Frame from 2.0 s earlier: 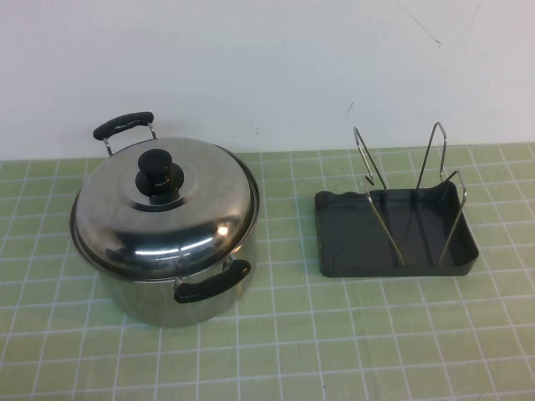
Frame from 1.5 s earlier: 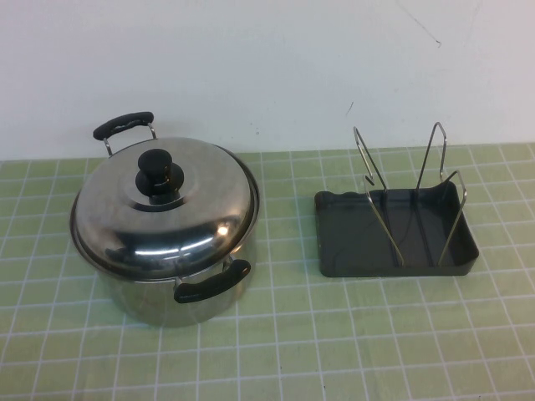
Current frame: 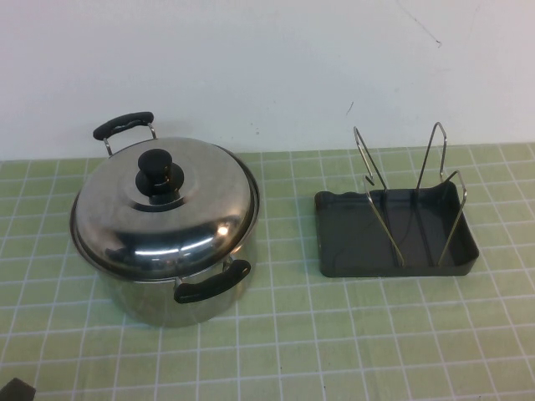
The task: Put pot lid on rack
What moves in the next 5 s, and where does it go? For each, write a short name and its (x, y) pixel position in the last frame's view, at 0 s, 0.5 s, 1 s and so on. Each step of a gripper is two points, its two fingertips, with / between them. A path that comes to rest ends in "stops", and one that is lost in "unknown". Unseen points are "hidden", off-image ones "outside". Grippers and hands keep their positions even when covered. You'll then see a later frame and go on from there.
steel pot lid with black knob: (163, 206) (163, 206) (163, 206) (163, 206) (163, 206) (163, 186) (180, 160) (232, 152) (285, 160) (317, 165) (354, 160)
robot's left gripper: (13, 397)/(13, 397) outside (25, 208)/(25, 208) (129, 113)/(186, 127) (147, 146)/(197, 153) (167, 162)/(193, 165) (126, 82)/(154, 73) (208, 100)/(236, 89) (224, 99)/(252, 87) (269, 113)/(298, 104) (310, 117)/(342, 111)
robot's right gripper: outside outside outside outside outside outside outside outside (462, 136)/(460, 150) (414, 135)/(414, 150) (409, 132)/(410, 147)

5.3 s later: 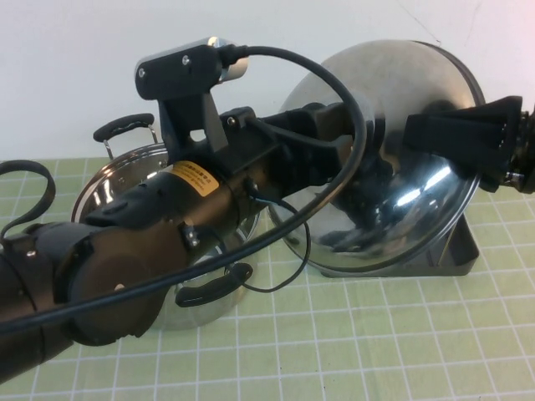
steel pot lid with black knob: (376, 157) (395, 166) (411, 106) (418, 101) (407, 118) (400, 143) (404, 157) (407, 168) stops
robot's left gripper: (318, 120)/(350, 114) (316, 126)/(358, 119) (303, 93)/(354, 100) (290, 68)/(291, 68) (296, 90)/(297, 90) (295, 87)/(296, 87) (295, 86)/(295, 86) (215, 17)/(216, 17) outside outside (2, 277)/(3, 277)
robot's right gripper: (408, 133)/(409, 141) (407, 139)/(407, 142) (416, 90)/(418, 92) (434, 86)/(440, 84) (388, 118)/(394, 117) (380, 142)/(385, 141) (374, 147)/(395, 141) (455, 131)/(474, 128) outside outside outside

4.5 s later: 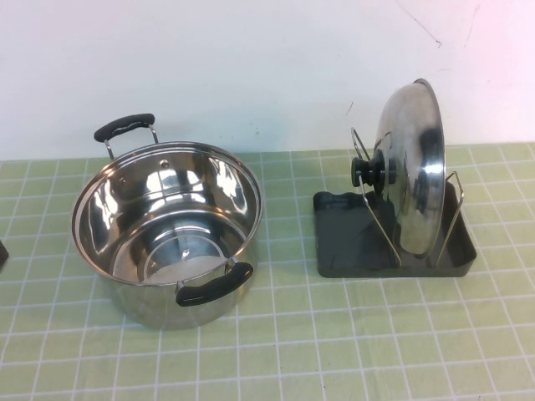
robot's left gripper: outside (2, 277)/(3, 277) (3, 278)/(3, 278) (3, 278)/(3, 278) (3, 278)/(3, 278) (3, 278)/(3, 278) (3, 278)/(3, 278) (9, 279)/(9, 279) (24, 300)/(24, 300) outside outside

